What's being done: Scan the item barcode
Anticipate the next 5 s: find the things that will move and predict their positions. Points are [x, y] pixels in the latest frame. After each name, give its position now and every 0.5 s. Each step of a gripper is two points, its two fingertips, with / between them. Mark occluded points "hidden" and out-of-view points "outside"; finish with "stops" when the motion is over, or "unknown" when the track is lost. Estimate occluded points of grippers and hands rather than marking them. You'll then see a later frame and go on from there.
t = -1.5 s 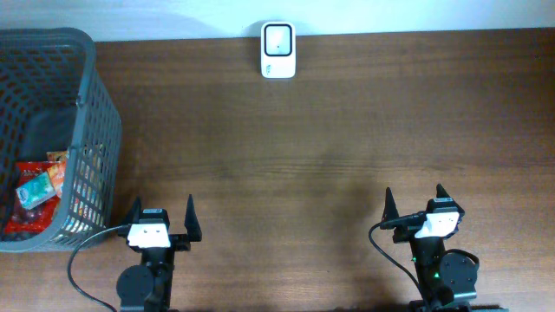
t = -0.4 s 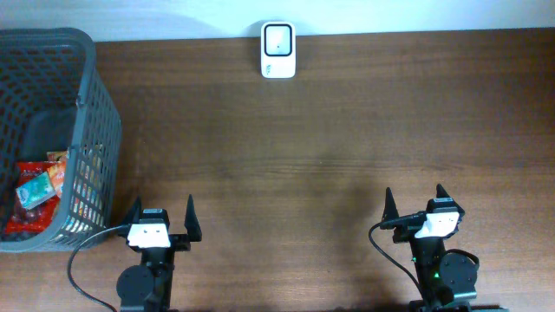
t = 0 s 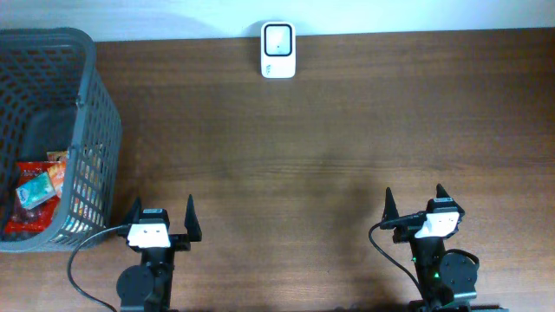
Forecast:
orange tissue pack: [58, 178] [58, 178] [58, 178] hidden [58, 178] [58, 178] [111, 139] [178, 91] [261, 101] [304, 149] [310, 156]
robot's left gripper: [142, 198]/[189, 197] [188, 192]/[234, 225] [141, 185]/[206, 216] [86, 97]/[159, 113] outside/[3, 110] [46, 183]/[78, 161] [74, 183]/[74, 183] [8, 41]/[8, 41] [281, 101]/[281, 101] [297, 145]/[334, 148] [25, 55]/[77, 28]

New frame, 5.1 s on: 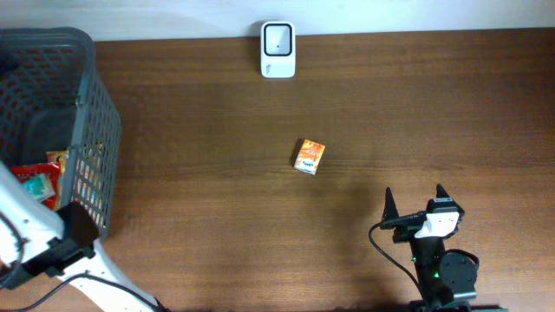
orange tissue pack: [310, 156] [310, 156] [310, 156] [310, 156] [310, 156] [310, 156] [310, 156] [322, 154] stops
teal tissue pack: [33, 192] [33, 192] [33, 192] hidden hidden [21, 41] [276, 129] [294, 160] stops
robot's left gripper: outside/[13, 51] [35, 190]/[65, 160] [39, 205]/[65, 183] [35, 195]/[56, 179] [49, 194]/[49, 194] [19, 43]/[19, 43] [283, 131]/[283, 131] [301, 165]/[307, 167] [232, 63]/[274, 65] outside [41, 182]/[72, 159]

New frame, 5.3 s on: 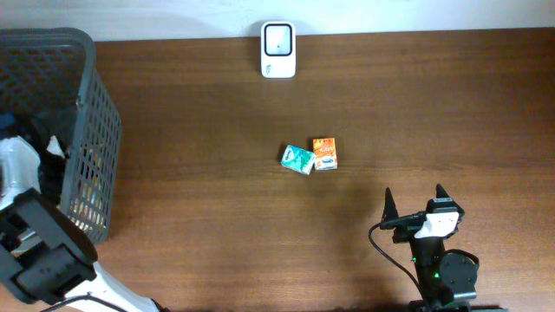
yellow snack bag: [71, 189] [71, 150] [110, 68] [247, 124] [263, 148] [266, 153] stops
red snack bag: hidden [33, 199] [36, 192] [36, 192] [36, 192] [36, 192] [36, 192] [30, 161] [86, 165] [182, 191] [216, 209]
robot's left gripper: [77, 197]/[103, 177] [45, 123]/[45, 123] [143, 49]/[143, 49] [261, 127]/[261, 127] [237, 88]/[274, 79] outside/[10, 108] [41, 200]/[74, 189] [60, 201]/[60, 201] [36, 145]/[36, 145] [60, 51]/[60, 51] [221, 114]/[221, 114]

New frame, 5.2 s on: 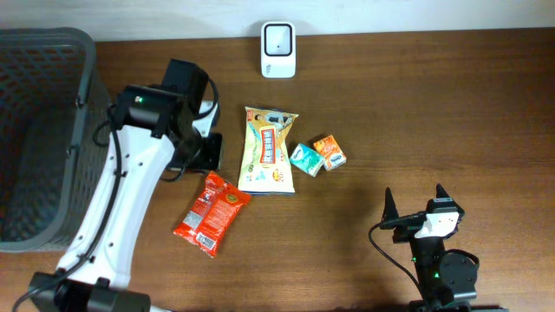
red snack bag: [212, 213] [219, 198] [231, 169] [226, 157] [220, 149] stops
robot's left gripper: [210, 164]/[210, 164] [207, 217]/[229, 218] [223, 178]/[241, 177] [220, 168]/[233, 165] [224, 186]/[238, 182] [218, 153]/[243, 149] [167, 163]/[216, 153] stops
robot's right gripper: [390, 190]/[436, 186] [390, 190]/[436, 186] [390, 190]/[436, 186] [390, 190]/[436, 186] [390, 190]/[436, 186] [390, 190]/[436, 186] [390, 190]/[436, 186] [360, 217]/[394, 182] [348, 147]/[373, 139] [338, 148]/[359, 147] [327, 152]/[341, 149]

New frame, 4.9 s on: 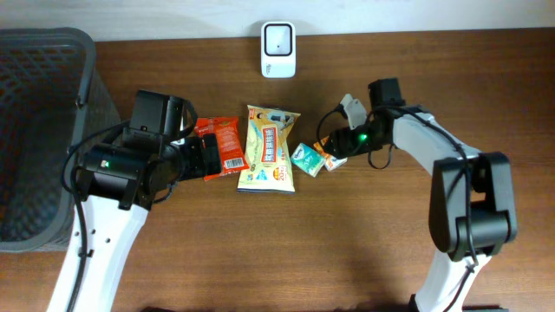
orange tissue pack: [330, 153] [325, 146] [308, 70] [296, 36] [288, 31] hidden hidden hidden hidden hidden hidden
teal tissue pack: [307, 159] [304, 163] [304, 163] [304, 163] [304, 163] [304, 163] [304, 163] [304, 163] [304, 163] [303, 163] [353, 158]
robot's right gripper: [326, 150]/[343, 146] [329, 143]/[330, 143] [325, 108]/[326, 108] [290, 39]/[290, 39] [280, 30]/[280, 29] [353, 22]/[354, 22] outside [544, 119]/outside [346, 128]/[376, 136] [306, 169]/[319, 168] [353, 163]/[370, 165]

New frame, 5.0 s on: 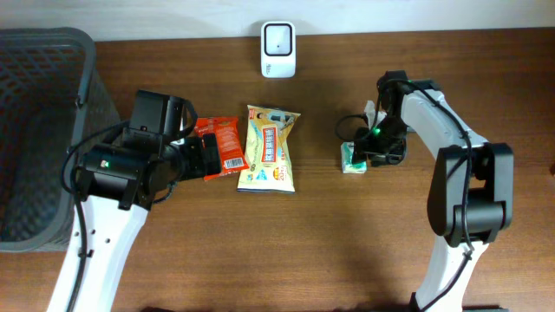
teal tissue pack: [353, 158] [353, 158] [334, 153] [320, 152] [324, 161] [319, 165] [303, 160] [297, 152] [300, 129] [318, 66] hidden
robot's right gripper: [353, 163]/[370, 165] [338, 154]/[355, 151] [349, 166]/[349, 165] [324, 162]/[325, 162] [358, 152]/[369, 158] [330, 171]/[330, 171] [309, 158]/[309, 158] [302, 160]/[302, 160] [300, 143]/[300, 143] [317, 51]/[317, 50] [294, 37]/[294, 36]

